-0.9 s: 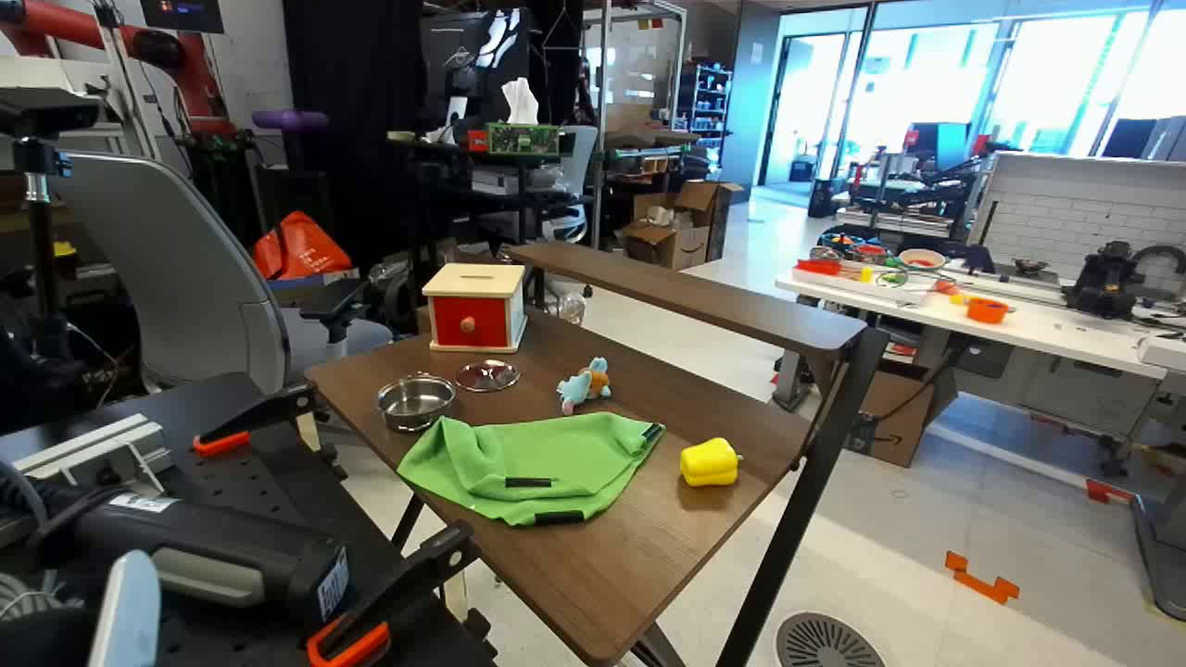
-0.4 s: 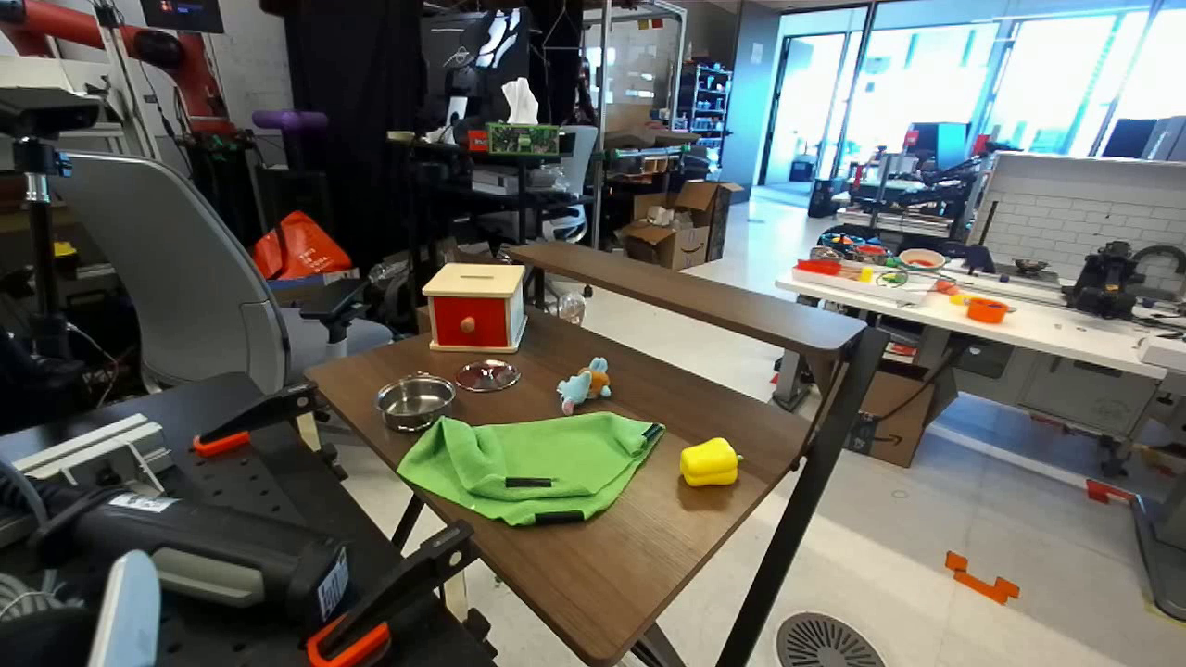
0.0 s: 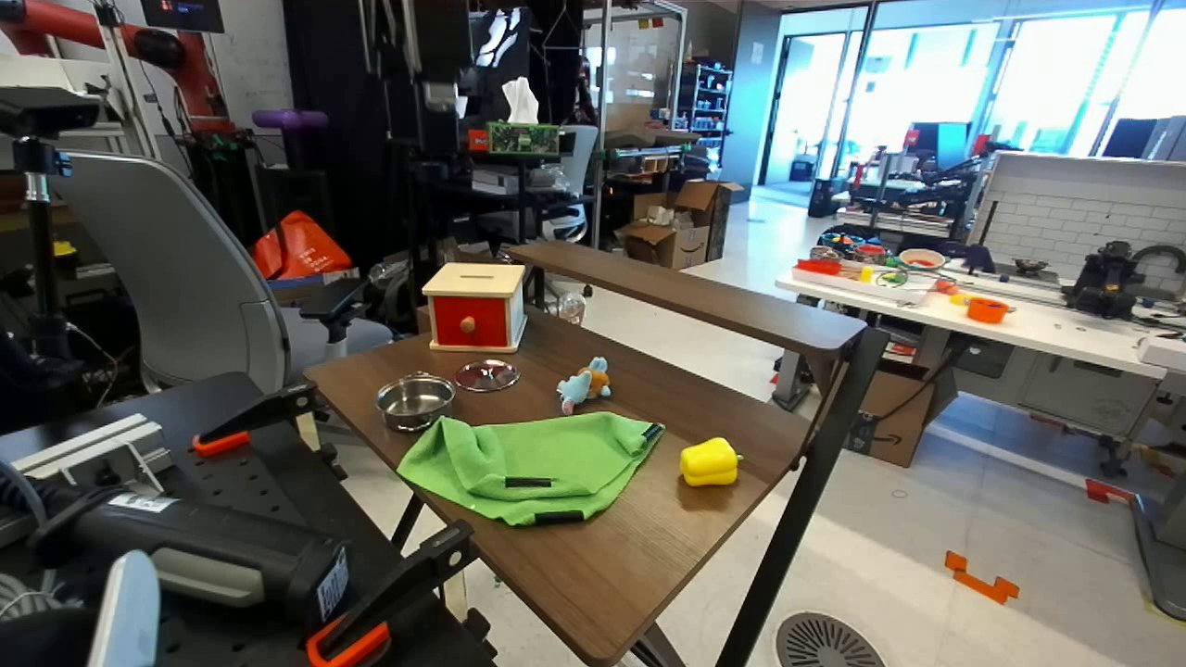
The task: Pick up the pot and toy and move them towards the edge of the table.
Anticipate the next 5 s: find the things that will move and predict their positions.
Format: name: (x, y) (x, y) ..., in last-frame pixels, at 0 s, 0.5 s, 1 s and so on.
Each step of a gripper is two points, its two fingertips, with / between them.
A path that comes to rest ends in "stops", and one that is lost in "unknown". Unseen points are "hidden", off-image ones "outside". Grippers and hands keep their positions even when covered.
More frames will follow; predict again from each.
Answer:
small steel pot: (415, 402) (415, 402) (415, 402) (415, 402) (417, 400) (419, 398) (430, 375) (385, 342) (357, 339) (362, 360) (370, 365)
gripper: (438, 156)/(408, 142) (456, 338)/(423, 305) (457, 393)/(420, 364) (464, 400)/(426, 377) (473, 408)/(438, 388) (462, 411)/(448, 403) (462, 385)/(459, 384) (421, 351)/(418, 350) (388, 346)/(386, 345) (392, 367)/(389, 366) (407, 373)/(395, 368)

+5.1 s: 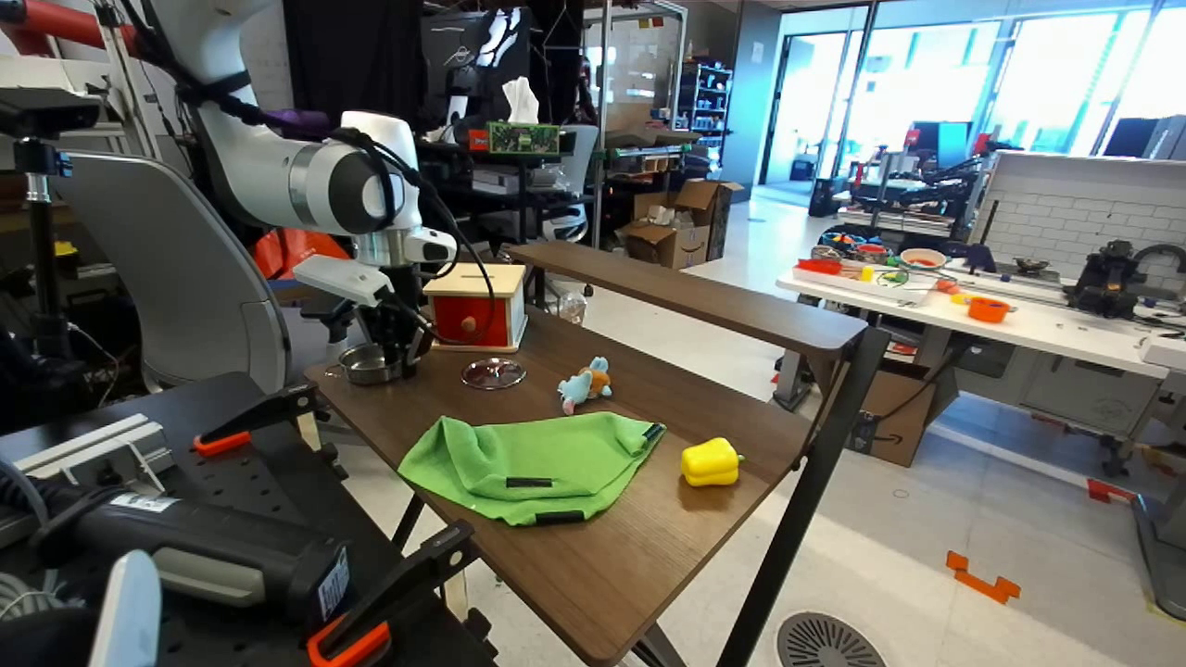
light blue plush toy: (586, 385) (586, 385) (586, 385) (586, 385) (586, 385) (586, 385) (582, 384) (578, 382) (508, 356) (426, 363) (394, 390)
gripper: (409, 373)/(394, 367) (419, 358)/(383, 344) (467, 278)/(433, 263) (580, 303)/(550, 281) (596, 380)/(572, 350) (592, 390)/(570, 362) (595, 395)/(581, 378) (589, 386)/(586, 382) (522, 362)/(519, 359) (432, 370)/(428, 368) (406, 397)/(403, 394)

